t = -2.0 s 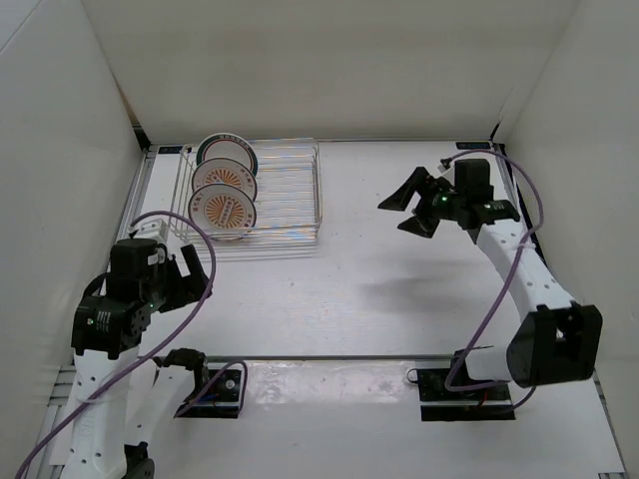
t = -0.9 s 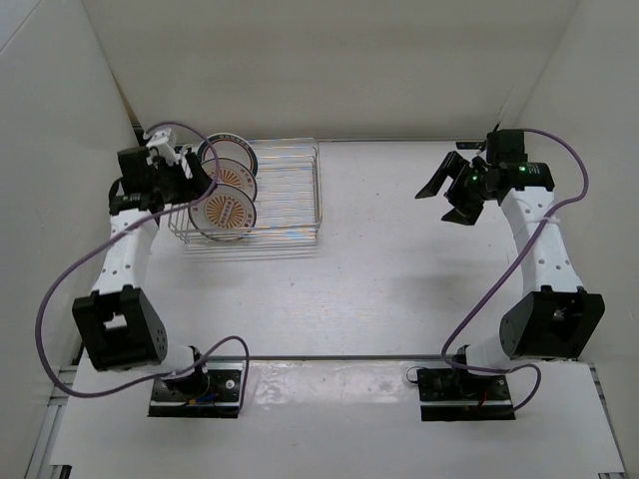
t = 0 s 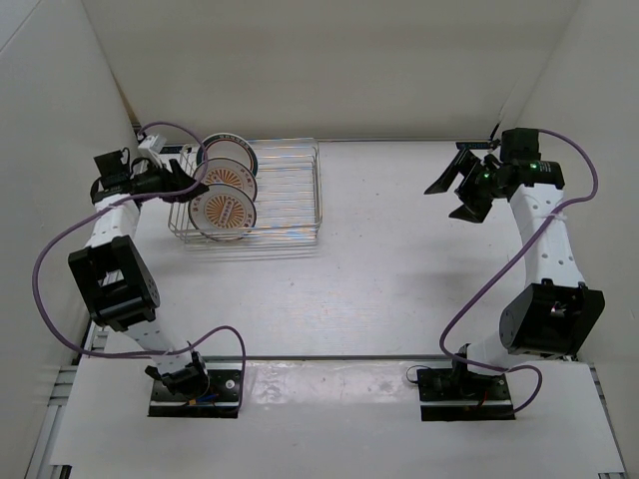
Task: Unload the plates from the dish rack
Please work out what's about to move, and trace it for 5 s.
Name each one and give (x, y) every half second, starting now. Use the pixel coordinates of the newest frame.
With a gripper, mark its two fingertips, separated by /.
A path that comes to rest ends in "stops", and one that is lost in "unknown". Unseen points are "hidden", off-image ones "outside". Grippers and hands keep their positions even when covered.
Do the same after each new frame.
white plate with orange sunburst: (222, 212) (222, 212) (223, 212) (226, 202) (215, 171) (227, 195) (252, 264) (253, 297) (248, 302) stops
robot's left gripper: (195, 184)/(208, 187) (197, 198)/(209, 199) (200, 208)/(208, 208) (201, 198)/(206, 198) (190, 169)/(190, 169) (195, 189)/(196, 189) (230, 274)/(230, 274) (225, 305)/(225, 304) (219, 314)/(225, 305) (199, 314)/(216, 290) (187, 293)/(208, 269)
robot's right gripper: (427, 193)/(450, 214) (429, 189)/(448, 212) (430, 192)/(446, 217) (430, 192)/(443, 218) (428, 191)/(441, 218) (424, 200)/(436, 227) (424, 202)/(436, 229) (423, 203)/(435, 230) (420, 159)/(431, 185) (353, 134)/(373, 148) (363, 121)/(378, 136)

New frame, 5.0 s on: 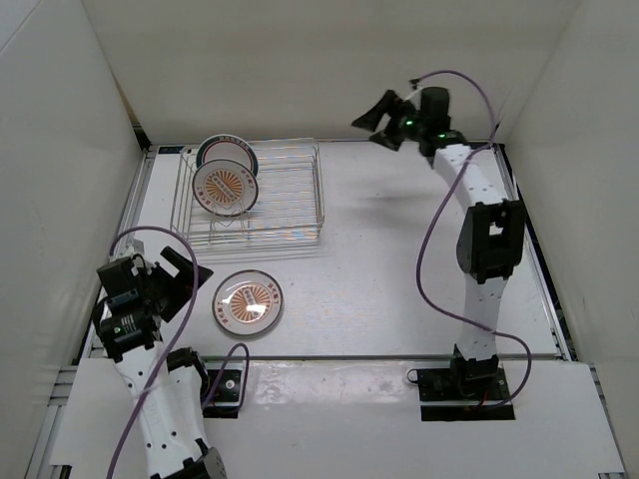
white plate with orange sunburst: (225, 188) (225, 188) (225, 188) (225, 188) (225, 188) (222, 186) (221, 173) (226, 166) (248, 187) (268, 258) (262, 296)
robot's left gripper: (188, 295)/(210, 271) (205, 313)/(232, 300) (194, 317)/(227, 314) (181, 326)/(216, 320) (178, 329)/(214, 322) (174, 329)/(210, 320) (171, 333)/(207, 322) (170, 335)/(206, 324) (169, 332)/(205, 321) (172, 318)/(209, 309) (183, 302)/(218, 293)
robot's right gripper: (352, 124)/(368, 137) (274, 165)/(293, 159) (250, 192)/(267, 185) (249, 187)/(262, 181) (249, 186)/(257, 183) (247, 183)/(250, 182) (250, 172)/(251, 172) (254, 162)/(254, 162) (282, 163)/(282, 163) (302, 254)/(302, 254) (287, 281)/(287, 281)

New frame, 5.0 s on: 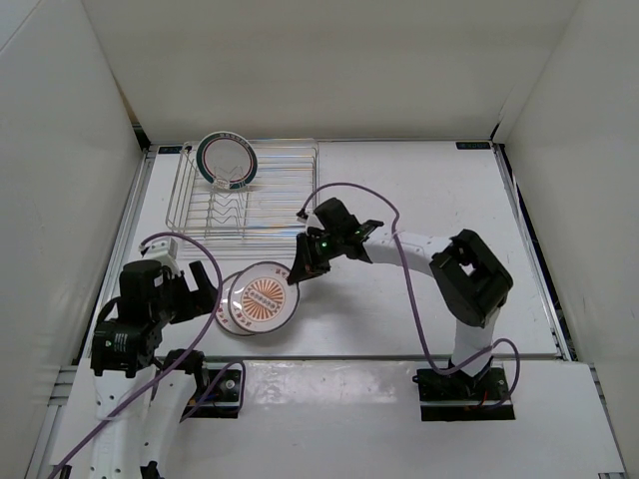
white plate with orange sunburst: (264, 296) (247, 297) (244, 302) stops
robot's left gripper: (183, 302)/(218, 293) (186, 313)/(221, 303) (190, 311)/(224, 301) (192, 291)/(226, 280) (195, 280)/(228, 269) (194, 278)/(227, 268) (190, 278)/(224, 268) (192, 282)/(226, 272) (192, 281)/(225, 271) (192, 273)/(225, 263) (190, 189)/(220, 182)
robot's right gripper: (289, 280)/(289, 280) (272, 278)/(279, 279) (285, 250)/(300, 249) (329, 211)/(350, 212) (324, 210)/(343, 212) (317, 202)/(334, 206) (320, 205)/(336, 209) (305, 192)/(320, 197) (312, 215)/(316, 216) (313, 231)/(335, 243) (342, 181)/(369, 190)

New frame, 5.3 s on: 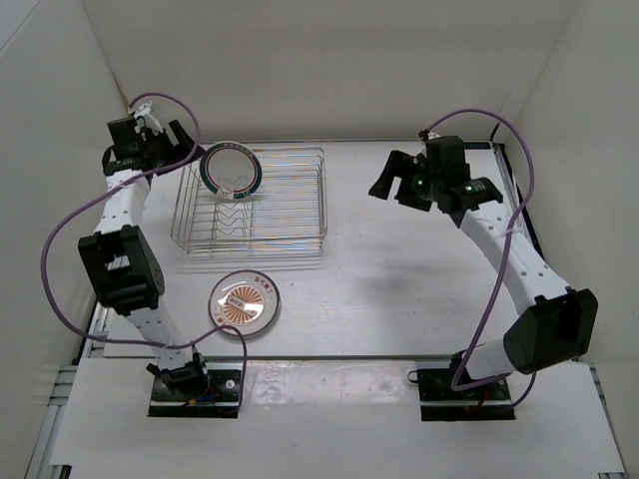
white plate with green rim: (231, 170) (231, 170) (232, 170) (239, 170) (240, 155) (234, 124) (294, 207) (336, 301) (340, 322) stops
wire dish rack: (251, 201) (251, 201) (252, 201) (260, 201) stops
robot's left gripper: (182, 160)/(205, 151) (197, 153)/(217, 147) (209, 152)/(226, 155) (213, 154)/(222, 157) (218, 147)/(222, 148) (198, 108)/(198, 108) (272, 189)/(272, 189) (320, 299)/(321, 299) (322, 294)/(325, 295) (297, 271)/(319, 277) (244, 249)/(277, 259)
robot's right gripper: (372, 191)/(399, 200) (401, 181)/(424, 196) (426, 175)/(442, 195) (440, 177)/(452, 200) (438, 179)/(449, 202) (437, 185)/(450, 208) (433, 225)/(448, 247) (429, 246)/(445, 268) (424, 232)/(439, 254) (408, 227)/(422, 246) (370, 215)/(376, 219)

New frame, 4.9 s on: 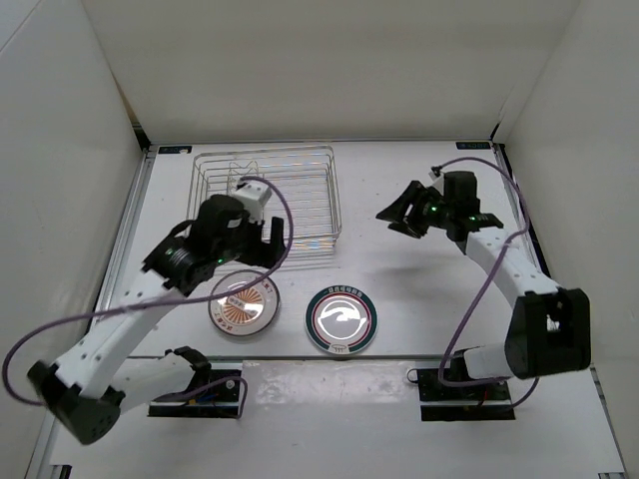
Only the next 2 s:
robot's left gripper: (255, 242)/(287, 253) (198, 300)/(234, 302) (180, 312)/(217, 307) (205, 302)/(239, 311) (227, 303)/(258, 310)
robot's right gripper: (378, 216)/(388, 225) (333, 218)/(341, 222) (323, 217)/(339, 225) (375, 197)/(402, 210) (420, 218)/(452, 231)

